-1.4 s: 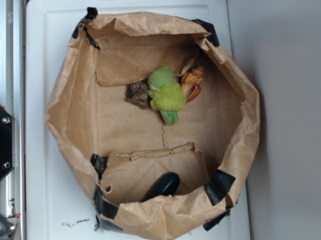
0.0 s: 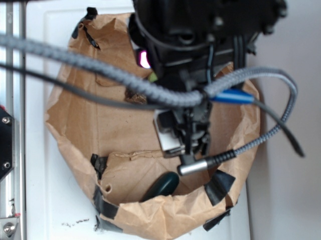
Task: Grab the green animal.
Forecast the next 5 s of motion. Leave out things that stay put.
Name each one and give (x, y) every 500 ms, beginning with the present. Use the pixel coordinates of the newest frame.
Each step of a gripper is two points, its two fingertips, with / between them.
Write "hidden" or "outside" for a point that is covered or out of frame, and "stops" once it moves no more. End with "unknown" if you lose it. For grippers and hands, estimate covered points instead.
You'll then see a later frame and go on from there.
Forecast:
green plush animal: (166, 94) (166, 94) (166, 94) (167, 97) (167, 98) (169, 101) stops
orange spiral seashell: hidden hidden (190, 86) (199, 89) (202, 90) stops
black robot gripper: (153, 92)/(203, 88) (153, 92)/(197, 88) (154, 88)/(188, 81) (159, 97)/(191, 90) (161, 97)/(187, 91) (155, 90)/(185, 84) (148, 81)/(183, 72) (152, 88)/(190, 82) (154, 95)/(194, 93) (153, 93)/(191, 100) (150, 91)/(187, 103)

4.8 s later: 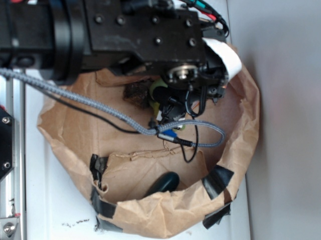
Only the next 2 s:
green plush animal: (169, 101) (170, 101) (171, 102) (172, 103) (157, 109)
black robot gripper: (153, 92)/(190, 104) (147, 91)/(182, 103) (154, 99)/(179, 99) (158, 104)/(178, 97) (143, 109)/(165, 102)

